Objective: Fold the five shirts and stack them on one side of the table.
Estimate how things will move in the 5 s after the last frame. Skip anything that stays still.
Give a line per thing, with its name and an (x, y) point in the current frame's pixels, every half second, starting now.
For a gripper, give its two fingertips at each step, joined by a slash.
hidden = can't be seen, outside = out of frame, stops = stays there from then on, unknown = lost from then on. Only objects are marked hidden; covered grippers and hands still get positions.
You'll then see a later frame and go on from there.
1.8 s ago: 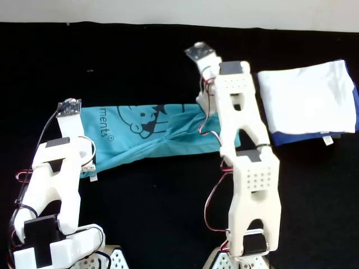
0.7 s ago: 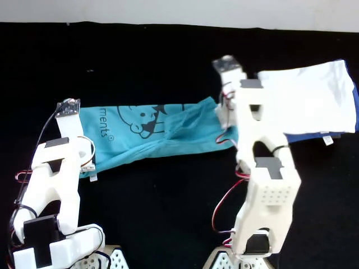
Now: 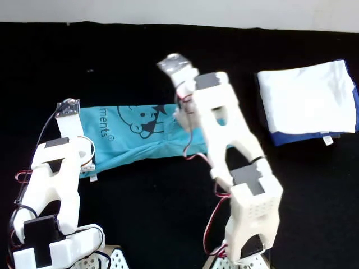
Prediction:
teal printed shirt: (150, 135) (150, 135) (150, 135) (150, 135) (150, 135) (121, 138) (83, 142) (100, 135) (120, 131) (127, 131) (128, 131)
left gripper: (88, 169)/(87, 164) (88, 168)/(86, 161) (87, 161)/(83, 149) (88, 144)/(77, 123) (88, 136)/(81, 121) (54, 144)/(52, 137) (15, 147)/(13, 142) (66, 120)/(65, 115) (130, 107)/(131, 102) (136, 112)/(140, 104) (132, 129)/(139, 117)
right gripper: (187, 126)/(192, 123) (182, 130)/(187, 127) (194, 126)/(199, 123) (218, 144)/(224, 141) (240, 171)/(245, 169) (244, 182)/(250, 180) (242, 188)/(248, 185) (241, 199)/(247, 196) stops

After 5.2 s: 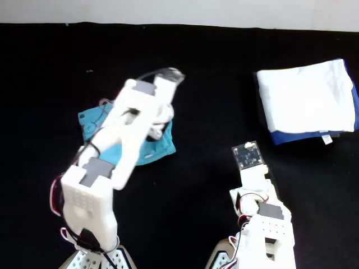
teal printed shirt: (128, 131) (139, 123) stops
left gripper: (149, 142)/(156, 127) (166, 119)/(169, 112) (163, 118)/(166, 110) (146, 134)/(148, 127) (128, 151)/(130, 144) (114, 160)/(115, 153) (90, 172)/(89, 166) (76, 180)/(74, 174) stops
right gripper: (242, 199)/(248, 197) (242, 199)/(248, 197) (242, 199)/(248, 197) (242, 199)/(248, 197) (242, 199)/(248, 197) (242, 199)/(248, 197) (240, 182)/(246, 180) (210, 144)/(221, 140) (177, 108)/(192, 102) (186, 106)/(202, 100) (158, 110)/(183, 98)

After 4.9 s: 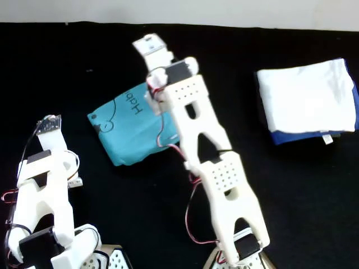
teal printed shirt: (139, 123) (140, 123) (142, 124) (190, 104) (258, 92) (289, 90) (296, 88) (314, 94) stops
right gripper: (158, 106)/(183, 95) (158, 123)/(182, 111) (163, 125)/(172, 119) (198, 98)/(204, 95) (262, 91)/(268, 89) (300, 95)/(306, 94) (309, 91)/(315, 90) (330, 103)/(336, 101) (338, 92)/(353, 90) (324, 83)/(340, 82) (332, 99)/(342, 99)

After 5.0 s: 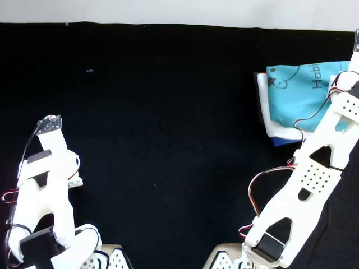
left gripper: (75, 179)/(73, 173) (75, 179)/(73, 173) (75, 179)/(73, 173) (68, 182)/(66, 176) (75, 197)/(72, 191) (79, 201)/(77, 196) (84, 206)/(81, 200) stops
right gripper: (332, 99)/(342, 99) (348, 92)/(356, 93) (336, 77)/(343, 79) (268, 136)/(275, 135) (245, 183)/(252, 182) (242, 192)/(248, 192) (238, 202)/(245, 202) stops

